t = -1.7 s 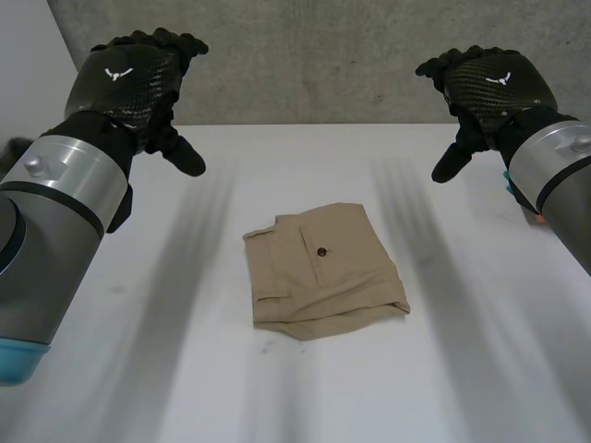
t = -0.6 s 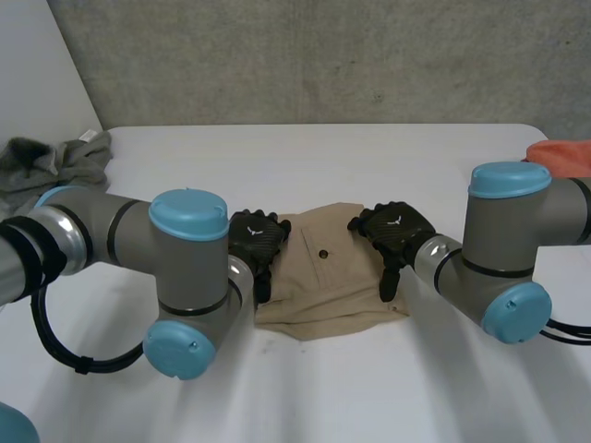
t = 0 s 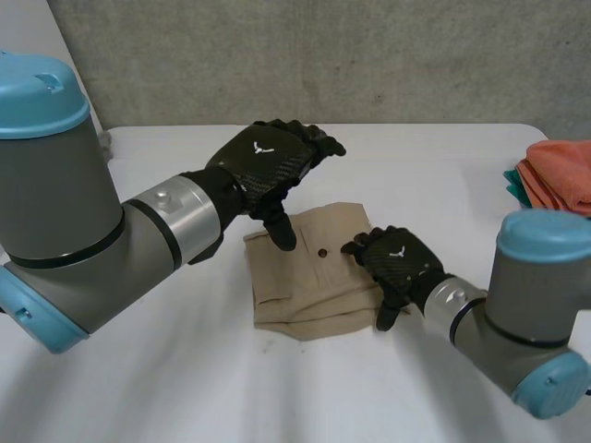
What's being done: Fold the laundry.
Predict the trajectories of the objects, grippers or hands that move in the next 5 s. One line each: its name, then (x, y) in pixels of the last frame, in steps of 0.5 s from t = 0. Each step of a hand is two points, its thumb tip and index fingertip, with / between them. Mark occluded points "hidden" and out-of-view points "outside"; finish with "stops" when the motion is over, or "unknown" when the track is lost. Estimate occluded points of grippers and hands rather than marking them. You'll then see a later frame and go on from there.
folded tan shorts: (323, 272) (317, 261) (311, 249) (375, 155) (485, 129) (571, 176) stops
left robot hand: (289, 246)/(343, 151) (291, 248)/(345, 153) (292, 250)/(346, 155) (292, 248)/(346, 153) (291, 248)/(346, 153) (292, 250)/(346, 155) (291, 243)/(345, 145) (202, 205)/(241, 114) (74, 180)/(86, 120) (148, 194)/(158, 162) (217, 185)/(235, 135)
right robot hand: (382, 327)/(344, 249) (369, 295)/(338, 235) (356, 264)/(332, 220) (417, 151)/(401, 112) outside outside outside outside (426, 262)/(385, 181) (437, 280)/(397, 202) (442, 274)/(403, 196)

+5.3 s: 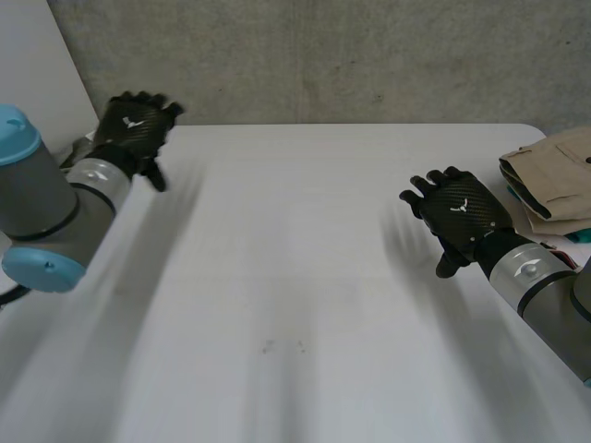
grey towel: (52, 189) (53, 188) (93, 167) (188, 195) (308, 260) (382, 302) (375, 304) (366, 301) (371, 299) stops
left robot hand: (163, 187)/(180, 110) (90, 211)/(96, 155) (117, 171)/(120, 128) (182, 193)/(189, 145) (246, 274)/(261, 209) (293, 310)/(311, 245) (280, 254)/(293, 209) (270, 258)/(287, 209) (329, 373)/(361, 309) (349, 369)/(375, 329) (299, 332)/(334, 272)
right robot hand: (440, 273)/(403, 196) (440, 277)/(402, 199) (442, 276)/(403, 198) (456, 279)/(415, 204) (479, 286)/(433, 214) (487, 278)/(447, 221) (481, 276)/(451, 238) (481, 288)/(449, 249) (478, 263)/(452, 225) (473, 270)/(449, 229) (477, 267)/(450, 227)

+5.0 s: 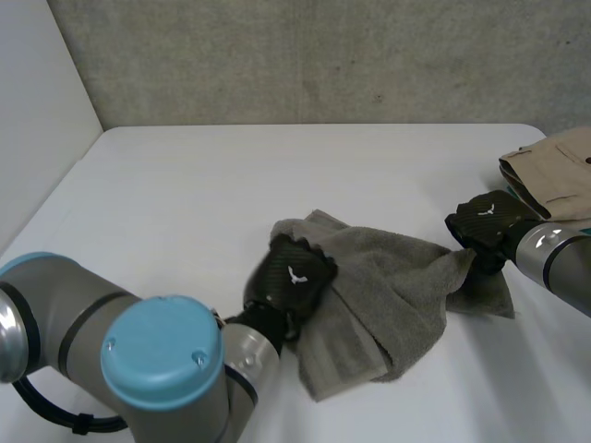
grey towel: (371, 299) (371, 297) (372, 284) (338, 242) (315, 138) (301, 157) (302, 189) (303, 215) stops
left robot hand: (299, 332)/(334, 272) (347, 367)/(373, 330) (298, 322)/(322, 281) (186, 211)/(193, 179) (167, 95)/(168, 67) (164, 174)/(167, 144) (163, 232)/(181, 189) (161, 279)/(190, 226) (160, 275)/(184, 227) (167, 256)/(184, 218) (162, 259)/(181, 219)
right robot hand: (477, 267)/(450, 227) (472, 274)/(447, 233) (486, 271)/(460, 237) (496, 230)/(473, 203) (464, 110)/(449, 76) (441, 182)/(427, 145) (441, 234)/(420, 195) (440, 276)/(414, 236) (440, 278)/(414, 236) (444, 278)/(420, 236) (463, 282)/(451, 232)

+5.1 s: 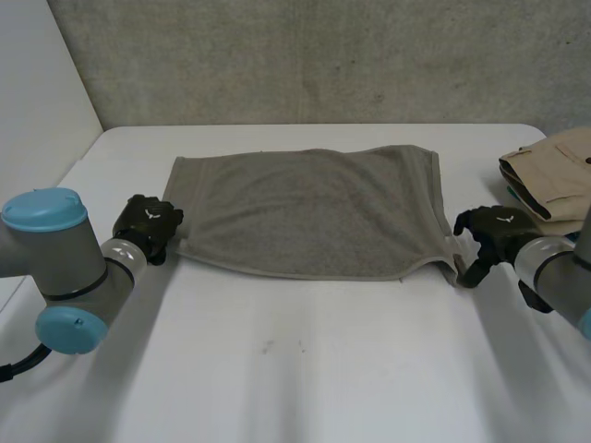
grey towel: (307, 214) (307, 214) (316, 277) (305, 251) (311, 244) (314, 242) (356, 253) (380, 265) (323, 264) stops
left robot hand: (161, 260)/(180, 220) (162, 257)/(178, 217) (126, 347)/(151, 310) (139, 240)/(150, 209) (154, 231)/(167, 169) (161, 256)/(178, 177) (161, 267)/(179, 189) (155, 270)/(175, 189) (172, 258)/(195, 174) (249, 266)/(282, 187) (262, 265)/(291, 198)
right robot hand: (466, 282)/(457, 232) (446, 281)/(446, 240) (517, 325)/(488, 296) (454, 220)/(438, 193) (456, 209)/(437, 150) (468, 260)/(447, 199) (482, 257)/(465, 221) outside (295, 252)/(270, 207) (379, 284)/(348, 207) (406, 314)/(380, 244)

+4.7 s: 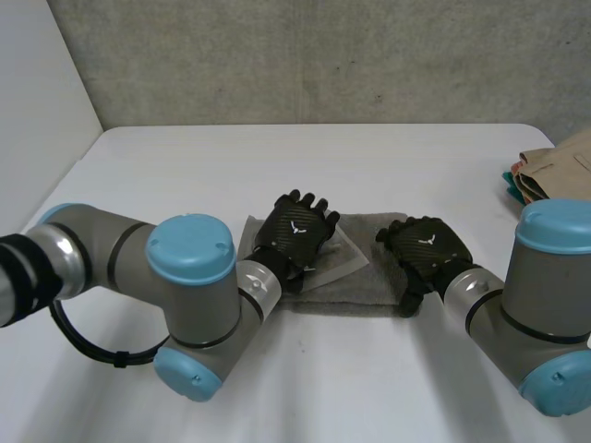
grey towel: (323, 264) (323, 264) (326, 261) (341, 271) (347, 275) (349, 274) (317, 274) (309, 276) stops
left robot hand: (295, 290)/(335, 216) (240, 249)/(261, 186) (266, 271)/(295, 197) (257, 265)/(285, 188) (257, 260)/(276, 183) (241, 273)/(258, 194) (207, 277)/(224, 191) (276, 265)/(298, 179) (274, 273)/(302, 191) (276, 265)/(323, 178) (285, 257)/(340, 164)
right robot hand: (406, 312)/(380, 237) (405, 315)/(380, 249) (409, 303)/(386, 257) (432, 313)/(406, 267) (442, 318)/(415, 274) (445, 301)/(420, 260) (273, 286)/(258, 259) (331, 270)/(314, 203) (357, 270)/(334, 194) (334, 315)/(302, 240) (315, 332)/(283, 265)

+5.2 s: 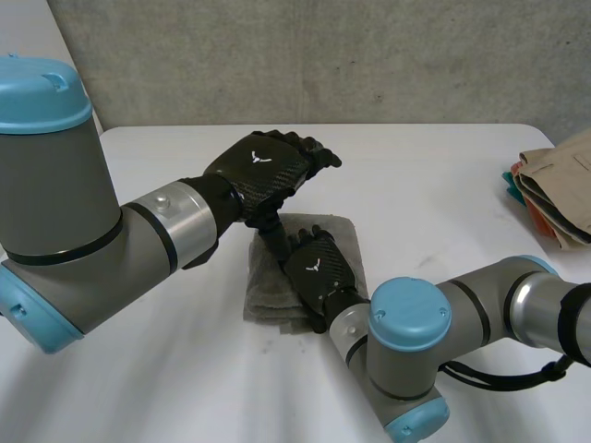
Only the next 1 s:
grey towel: (307, 272) (355, 245) (403, 218)
right robot hand: (313, 324)/(284, 262) (367, 282)/(342, 230) (422, 240)/(401, 198)

